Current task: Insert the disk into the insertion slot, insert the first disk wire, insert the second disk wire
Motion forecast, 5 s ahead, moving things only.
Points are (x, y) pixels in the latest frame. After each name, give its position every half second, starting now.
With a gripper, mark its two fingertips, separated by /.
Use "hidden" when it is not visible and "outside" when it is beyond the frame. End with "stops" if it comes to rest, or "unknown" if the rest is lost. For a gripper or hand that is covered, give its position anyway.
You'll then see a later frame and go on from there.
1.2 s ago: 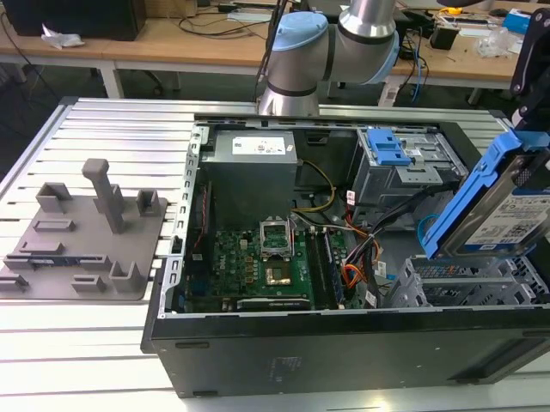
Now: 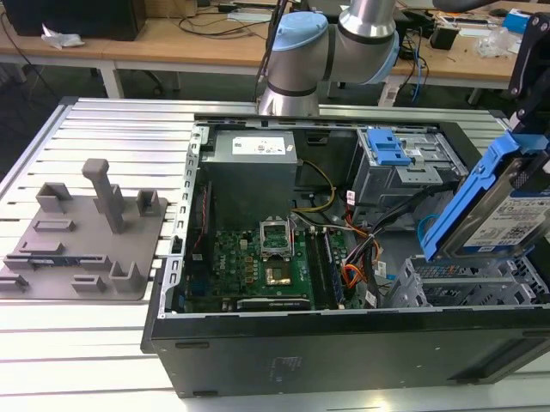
hard disk in blue caddy: (512, 200) (510, 202) (508, 204) (505, 205) (504, 207) (503, 208) (502, 210) (501, 212) stops
gripper: (506, 159)/(523, 182) (504, 162)/(521, 185) (501, 164)/(517, 187) (498, 165)/(513, 188) (496, 167)/(511, 190) (496, 169)/(510, 192) (495, 172)/(510, 195) (494, 173)/(508, 196) stops

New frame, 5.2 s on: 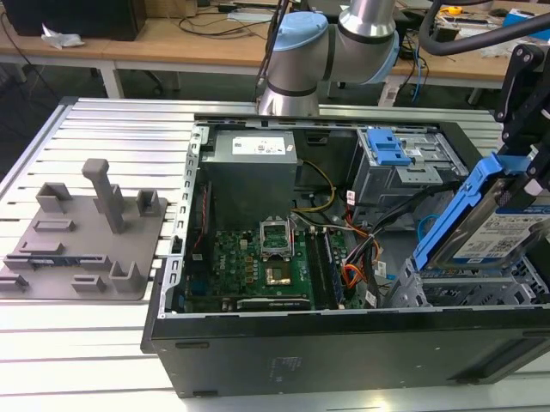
hard disk in blue caddy: (500, 215) (500, 215) (500, 217) (499, 219) (495, 224) (492, 230) (487, 237) (481, 245) (472, 257) (463, 268) (454, 280)
gripper: (493, 177)/(507, 200) (493, 178)/(507, 200) (493, 178)/(508, 201) (492, 180)/(506, 203) (489, 184)/(503, 207) (485, 189)/(499, 212) (480, 197)/(493, 220) (472, 208)/(484, 230) (468, 199)/(490, 240) stops

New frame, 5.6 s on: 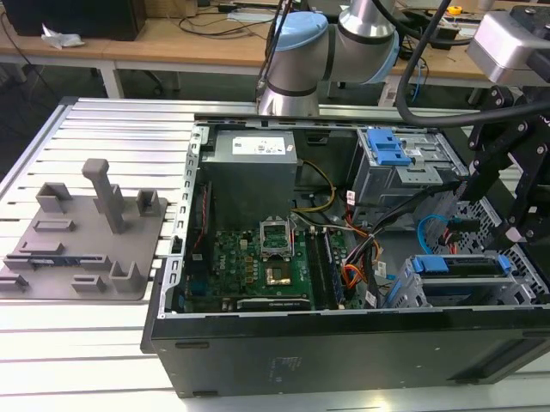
gripper: (467, 197)/(492, 241) (467, 196)/(491, 240) (478, 195)/(504, 238) (486, 198)/(513, 241) (494, 208)/(525, 251) (496, 214)/(525, 256) (494, 216)/(523, 255) (481, 195)/(507, 228) (473, 181)/(497, 210) (476, 180)/(501, 205) (471, 189)/(496, 215)

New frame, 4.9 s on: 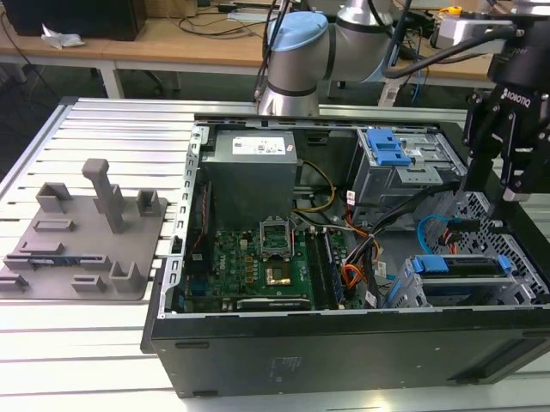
gripper: (472, 187)/(497, 213) (469, 194)/(493, 220) (469, 200)/(494, 226) (471, 206)/(494, 229) (476, 215)/(491, 229) (474, 218)/(490, 232) (469, 212)/(485, 224) (471, 216)/(486, 227) (467, 214)/(481, 224) (464, 215)/(478, 226) (462, 218)/(476, 228)

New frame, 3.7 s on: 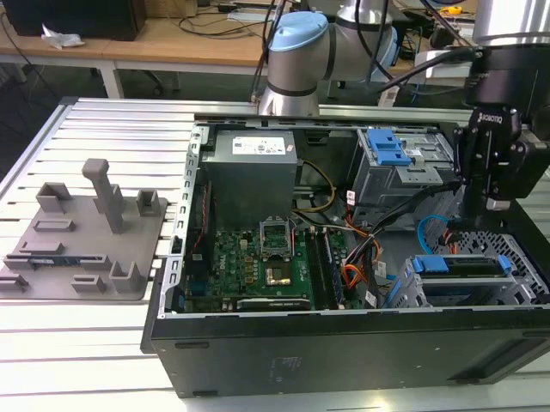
gripper: (469, 216)/(484, 227) (465, 213)/(479, 223) (463, 217)/(477, 227) (463, 219)/(475, 227) (465, 221)/(473, 225) (465, 221)/(472, 225) (463, 219)/(470, 223) (462, 219)/(469, 223) (461, 218)/(467, 223) (460, 217)/(466, 221) (458, 213)/(464, 217)

